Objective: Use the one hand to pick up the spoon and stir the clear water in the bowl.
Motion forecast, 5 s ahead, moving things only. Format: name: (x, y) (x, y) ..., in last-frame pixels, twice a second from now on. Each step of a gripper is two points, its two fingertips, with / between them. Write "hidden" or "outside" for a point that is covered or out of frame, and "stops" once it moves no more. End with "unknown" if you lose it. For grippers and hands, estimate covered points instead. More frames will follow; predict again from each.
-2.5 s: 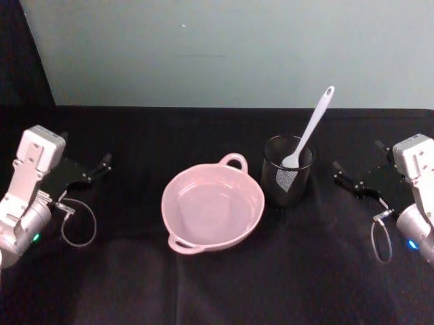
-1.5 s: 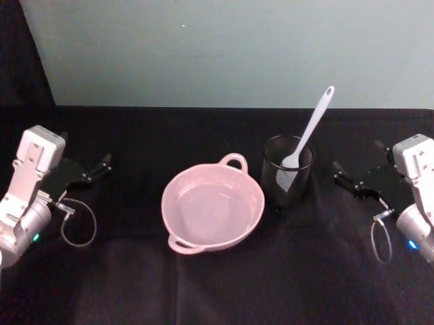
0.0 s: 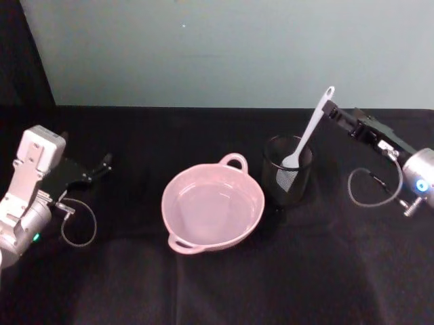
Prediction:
white silicone spoon: (302, 142) (302, 142) (302, 142) (302, 142) (302, 142) (301, 142) (299, 143) (299, 140) (303, 115) (284, 98) (238, 118)
robot's right gripper: (325, 107)/(353, 113) (307, 106)/(335, 111) (302, 105)/(331, 107) (299, 102)/(328, 103) (300, 102)/(327, 103) (306, 102)/(320, 103) (313, 103)/(317, 104) (311, 100)/(316, 100) (315, 78)/(320, 77) (300, 43)/(305, 42) (235, 71)/(239, 69)

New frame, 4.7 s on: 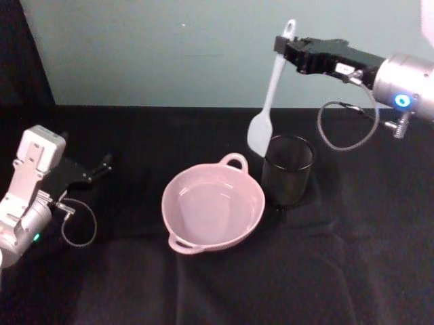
white silicone spoon: (271, 94) (217, 133) (205, 155) (197, 165) (201, 160) (214, 158) (211, 170) (197, 170) (200, 158) (211, 157) (201, 171)
robot's right gripper: (276, 45)/(281, 43) (218, 88)/(222, 86) (202, 117)/(206, 114) (192, 131)/(196, 128) (196, 121)/(200, 118) (212, 121)/(216, 117) (207, 136)/(211, 133) (188, 138)/(192, 134) (193, 119)/(198, 116) (217, 120)/(221, 116) (206, 140)/(210, 136)

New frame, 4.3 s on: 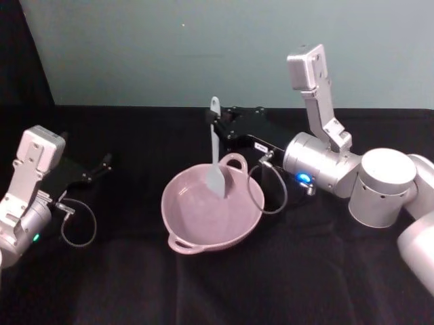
white silicone spoon: (215, 152) (205, 165) (195, 179) (191, 158) (218, 154) (218, 170) (196, 173) (204, 159) (221, 157) (213, 174) (193, 173)
robot's right gripper: (209, 116)/(213, 113) (218, 131)/(222, 127) (186, 145)/(190, 142) (184, 124)/(188, 120) (212, 120)/(217, 116) (214, 136)/(219, 132) (187, 142)/(191, 138) (195, 124)/(200, 120) (217, 123)/(222, 119) (206, 143)/(210, 139) (183, 136)/(187, 132)

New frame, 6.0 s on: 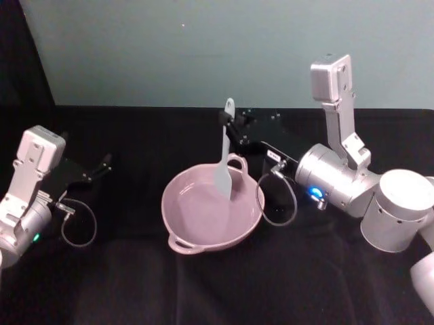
white silicone spoon: (224, 153) (219, 154) (213, 154) (226, 160) (207, 179) (193, 171) (217, 156) (224, 152) (242, 122) (271, 95) (297, 89)
robot's right gripper: (221, 117)/(226, 114) (209, 130)/(214, 127) (204, 123)/(209, 119) (223, 124)/(228, 120) (203, 144)/(208, 141) (188, 136)/(193, 132) (214, 120)/(219, 117) (225, 115)/(230, 112) (240, 86)/(245, 83) (283, 49)/(289, 47) (311, 46)/(316, 44)

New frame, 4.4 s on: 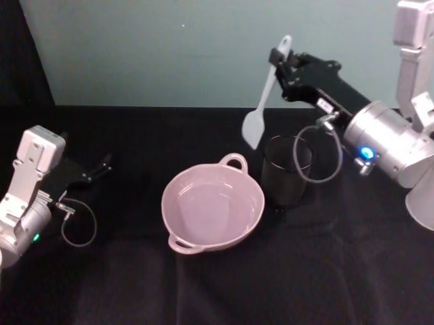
white silicone spoon: (265, 97) (295, 86) (303, 99) (305, 116) (305, 130) (304, 138) (304, 141) (306, 143) (307, 145) stops
robot's right gripper: (273, 55)/(279, 53) (308, 44)/(314, 42) (316, 58)/(321, 57) (318, 76)/(323, 75) (320, 92)/(325, 92) (316, 102)/(321, 101) (317, 104)/(322, 104) (323, 105)/(328, 105) (324, 110)/(329, 111) (325, 112)/(330, 112) (317, 109)/(335, 112)

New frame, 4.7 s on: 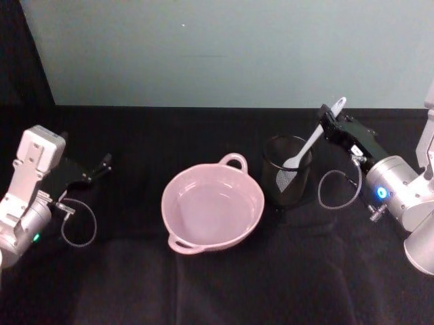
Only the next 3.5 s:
robot's right gripper: (322, 111)/(331, 112) (314, 109)/(339, 113) (315, 125)/(351, 128) (349, 153)/(388, 148) (380, 141)/(423, 135) stops

